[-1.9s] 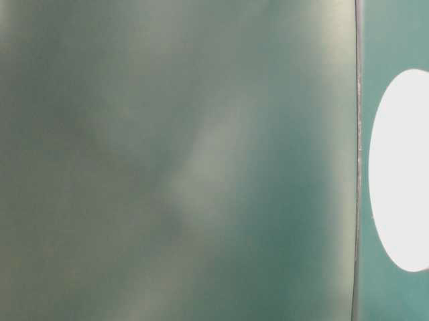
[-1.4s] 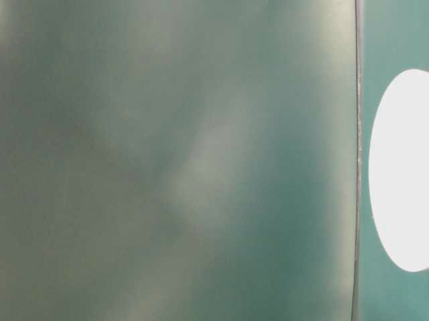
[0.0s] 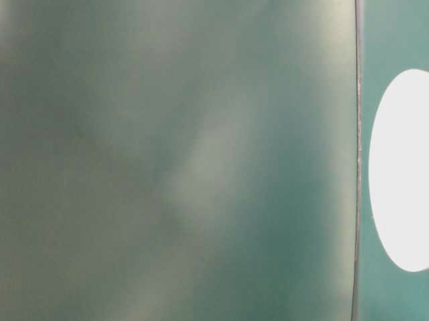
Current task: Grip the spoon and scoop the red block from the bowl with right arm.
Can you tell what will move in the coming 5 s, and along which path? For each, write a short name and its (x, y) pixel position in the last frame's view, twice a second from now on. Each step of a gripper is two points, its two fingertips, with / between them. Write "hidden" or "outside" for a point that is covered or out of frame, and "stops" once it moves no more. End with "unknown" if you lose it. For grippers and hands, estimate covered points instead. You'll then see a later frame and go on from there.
red plastic spoon: hidden hidden hidden (342, 23) (323, 31) (290, 44) (287, 56) (312, 99) (351, 107) (378, 107) (400, 108)
black robot gripper: outside outside outside outside outside outside outside (263, 29)/(259, 39) (294, 53)/(290, 65) (317, 62)/(313, 73) (339, 72)/(335, 82)

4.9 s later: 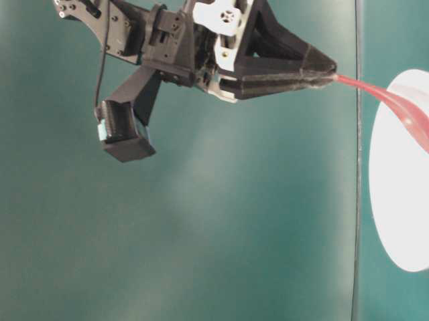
red plastic spoon: (400, 107) (404, 113) (408, 120) (407, 145) (406, 165) (407, 174) (409, 178) (411, 169) (413, 163) (413, 164) (411, 157)
small orange-red block: hidden hidden hidden hidden (428, 231) (427, 231) (427, 231) (426, 226) (426, 219) (420, 212) (414, 193)
black robot gripper: (336, 69)/(332, 80) (351, 83)/(347, 93) (366, 96)/(362, 106) (365, 119)/(360, 129) (360, 133)/(356, 142) (359, 139)/(355, 147) (360, 140)/(356, 148) (366, 130)/(361, 138) (369, 121)/(364, 130) (369, 113)/(364, 121) (372, 98)/(366, 106)

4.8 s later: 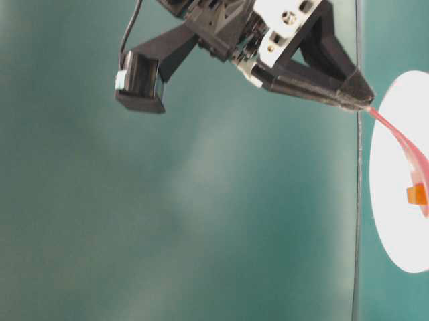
red plastic spoon: (413, 157) (409, 158) (396, 160) (369, 165) (342, 163) (301, 152) (267, 152) (256, 154) (251, 156) (247, 155) (243, 154)
small orange-red block: (417, 195) (409, 191) (395, 194) (367, 199) (339, 198) (297, 187) (263, 186) (252, 188) (247, 189) (243, 188) (238, 188)
black robot gripper: (373, 101)/(367, 109) (372, 93)/(365, 101) (360, 94)/(353, 102) (335, 98)/(328, 106) (309, 95)/(302, 104) (272, 86)/(264, 94) (240, 86)/(232, 94) (230, 89)/(222, 97) (225, 91)/(217, 99) (221, 90)/(214, 98) (217, 89)/(210, 97)

